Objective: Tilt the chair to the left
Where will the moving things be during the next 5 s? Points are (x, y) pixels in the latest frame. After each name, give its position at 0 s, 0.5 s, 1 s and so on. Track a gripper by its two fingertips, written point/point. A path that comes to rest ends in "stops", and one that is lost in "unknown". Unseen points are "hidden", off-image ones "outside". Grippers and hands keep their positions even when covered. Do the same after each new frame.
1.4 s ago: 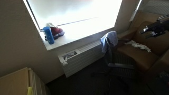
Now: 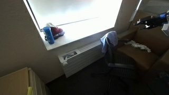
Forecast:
gripper: (140, 27)/(135, 24) (134, 31)/(129, 27) (133, 37)/(127, 33) (128, 42)/(121, 40) (117, 40)/(110, 39) (118, 42)/(112, 41) (112, 41)/(106, 40) (110, 39)/(104, 37) (113, 40)/(107, 40) (113, 43)/(107, 42) (113, 44)/(107, 43)

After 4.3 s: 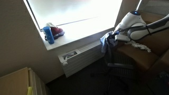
black office chair: (116, 63) (116, 63) (116, 63) (117, 63) (117, 63) (118, 63) (120, 64) (122, 64) stops
light blue shirt: (108, 41) (108, 41) (108, 41) (108, 41) (108, 41) (106, 44) (104, 47) (106, 52) (108, 55) (110, 56) (110, 56)
gripper: (114, 42)/(107, 41) (113, 43)/(107, 42) (113, 45)/(107, 44) (111, 44)/(107, 44) (109, 44)/(107, 45) (112, 48)/(110, 48) (117, 51)/(116, 52) (132, 50)/(131, 51) (134, 47)/(133, 48) (129, 46)/(129, 48) (124, 47)/(124, 50)

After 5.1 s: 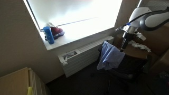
light blue shirt: (110, 56) (110, 56) (110, 56) (110, 56) (110, 56) (110, 56) (111, 56) (112, 56) (117, 58) (125, 62) (134, 65)
gripper: (121, 48)/(121, 51) (121, 49)/(120, 53) (121, 49)/(120, 53) (124, 50)/(122, 54) (130, 50)/(128, 54) (130, 53)/(128, 57) (127, 54)/(125, 57) (126, 55)/(126, 57) (130, 55)/(132, 57) (143, 53)/(146, 55) (152, 40)/(154, 43)

